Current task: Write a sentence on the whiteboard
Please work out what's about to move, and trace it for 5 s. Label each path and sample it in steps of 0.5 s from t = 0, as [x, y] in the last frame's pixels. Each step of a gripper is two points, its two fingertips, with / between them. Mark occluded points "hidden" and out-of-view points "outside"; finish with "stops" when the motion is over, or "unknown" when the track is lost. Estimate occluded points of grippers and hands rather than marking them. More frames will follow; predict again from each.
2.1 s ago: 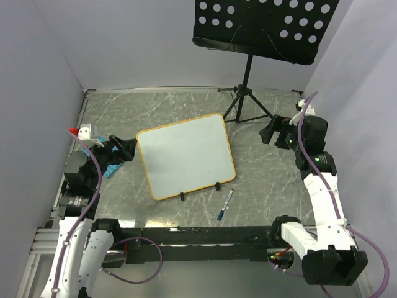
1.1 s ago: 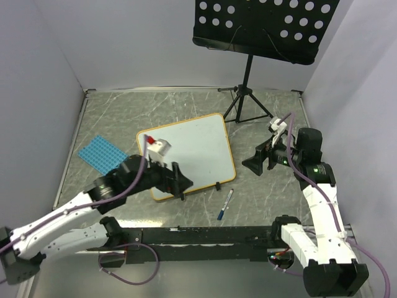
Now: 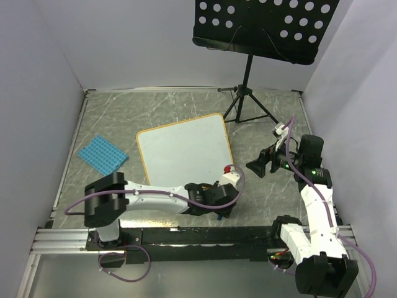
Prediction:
robot's left gripper: [222, 203]/[231, 208] [218, 212]/[225, 216] [217, 213]/[222, 216] [222, 213]/[223, 214] [213, 206]/[215, 207] [219, 194]/[220, 195] [221, 188]/[222, 189] [221, 187]/[222, 188] [221, 187]/[223, 188] [218, 185]/[225, 191] [202, 176]/[219, 188]
robot's right gripper: [247, 164]/[260, 153] [247, 163]/[261, 152] [248, 163]/[261, 152] [248, 163]/[261, 152] [244, 167]/[255, 157] [235, 175]/[241, 165] [230, 178]/[234, 170] [230, 177]/[231, 174] stops

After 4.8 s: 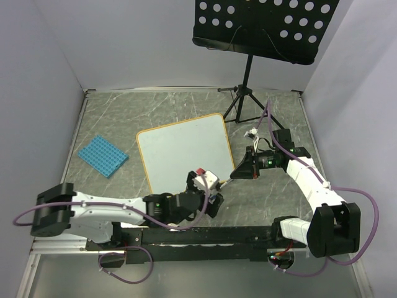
robot's left gripper: [206, 183]/[223, 197] [202, 179]/[219, 192] [213, 173]/[226, 185] [222, 177]/[229, 184] [226, 181]/[227, 181] [222, 180]/[223, 180] [225, 182]/[225, 182] [225, 182]/[225, 182] [225, 182]/[225, 182] [222, 172]/[227, 181] [193, 152]/[207, 167]

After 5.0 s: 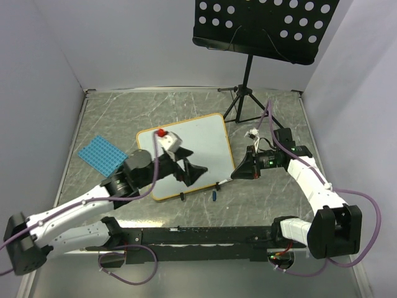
yellow-framed whiteboard: [185, 156] [185, 156] [185, 156] [185, 156] [185, 156] [185, 156] [185, 156] [186, 156] [186, 154] [194, 148] [210, 142]
white marker pen: [231, 179] [235, 175] [234, 171] [232, 167] [232, 167] [232, 167] [233, 167] [233, 167] [233, 167] [235, 166] [238, 163]
robot's left gripper: [193, 152]/[207, 167] [155, 146]/[173, 150] [127, 139]/[144, 136] [130, 148]/[141, 144] [134, 149]/[144, 147] [142, 152]/[147, 151] [148, 147]/[150, 147] [152, 147]/[152, 147] [153, 142]/[153, 142] [156, 134]/[156, 134] [176, 132]/[176, 132]
robot's right gripper: [231, 176]/[231, 175] [235, 172]/[235, 171] [234, 162]/[235, 161] [234, 164]/[234, 163] [234, 164]/[234, 163] [234, 165]/[234, 163] [234, 165]/[234, 163] [234, 164]/[234, 163] [234, 164]/[234, 163] [234, 165]/[234, 163] [239, 162]/[239, 160]

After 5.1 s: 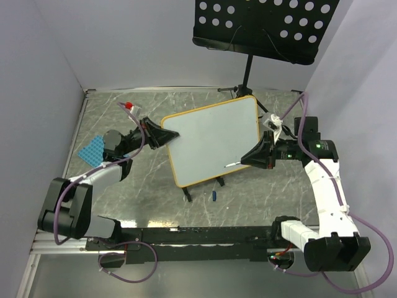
yellow-framed whiteboard: [212, 141] [214, 150] [210, 158] [209, 159] [208, 160] [209, 159] [209, 158] [206, 153] [205, 149] [203, 150] [201, 153]
white marker pen: [239, 163] [240, 170] stops
robot's left gripper: [178, 132]/[178, 132] [185, 149]/[185, 150] [179, 152]/[179, 152] [176, 151]/[176, 151] [175, 153]/[175, 153] [178, 153]/[178, 153] [180, 140]/[180, 140] [177, 131]/[178, 131] [177, 132]/[177, 132] [173, 132]/[174, 132] [173, 143]/[173, 143]
robot's right gripper: [241, 161]/[241, 159] [241, 168]/[242, 167] stops

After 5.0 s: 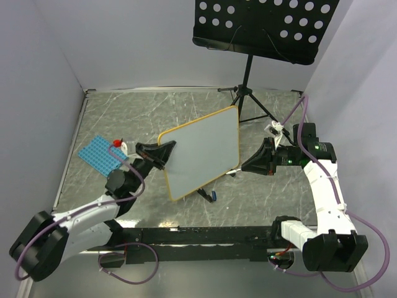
yellow-framed whiteboard: [201, 153] [200, 157] [199, 160] [198, 160] [199, 159] [201, 155] [200, 152] [199, 154] [202, 153] [205, 152] [209, 149]
white marker pen: [239, 170] [239, 170] [239, 169] [239, 169] [239, 170] [239, 171] [239, 171] [239, 171] [239, 172] [239, 172] [230, 168]
robot's left gripper: [173, 140]/[174, 140] [169, 155]/[169, 155] [170, 154]/[171, 154] [168, 155]/[171, 157] [168, 158]/[170, 158] [170, 150]/[171, 151] [170, 141]/[171, 142] [166, 149]/[167, 150] [165, 155]/[169, 157] [172, 155]/[172, 156] [177, 145]/[178, 145]
robot's right gripper: [242, 167]/[242, 166] [241, 167]/[241, 165] [241, 167]/[241, 165] [241, 167]/[241, 166] [241, 168]/[241, 166] [241, 168]/[241, 167] [241, 169]/[241, 167] [241, 169]/[241, 168] [241, 169]/[241, 168] [241, 169]/[241, 168] [231, 168]/[231, 166]

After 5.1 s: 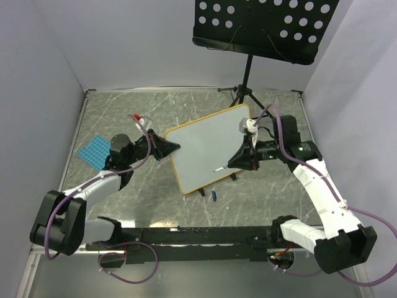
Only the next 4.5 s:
yellow-framed whiteboard: [210, 148] [206, 147] [202, 145] [198, 143] stops
white marker pen: [227, 166] [221, 160] [214, 155] [208, 149] [207, 151] [207, 152] [208, 147] [208, 150] [206, 156] [206, 156]
black music stand: [259, 47] [256, 47] [254, 47] stops
robot's left gripper: [178, 144]/[178, 145] [177, 144]/[178, 145] [172, 149]/[172, 149] [168, 148]/[168, 148] [169, 148]/[169, 148] [173, 142]/[173, 142] [172, 142]/[173, 142] [172, 142]/[173, 143] [173, 147]/[174, 147] [172, 148]/[172, 148]
robot's right gripper: [228, 164]/[228, 163] [211, 151]/[212, 149] [203, 150]/[203, 148] [204, 148]/[204, 146] [204, 149]/[205, 147] [203, 152]/[204, 150] [203, 144]/[204, 142] [204, 149]/[205, 147] [203, 156]/[203, 154] [203, 155]/[204, 153]

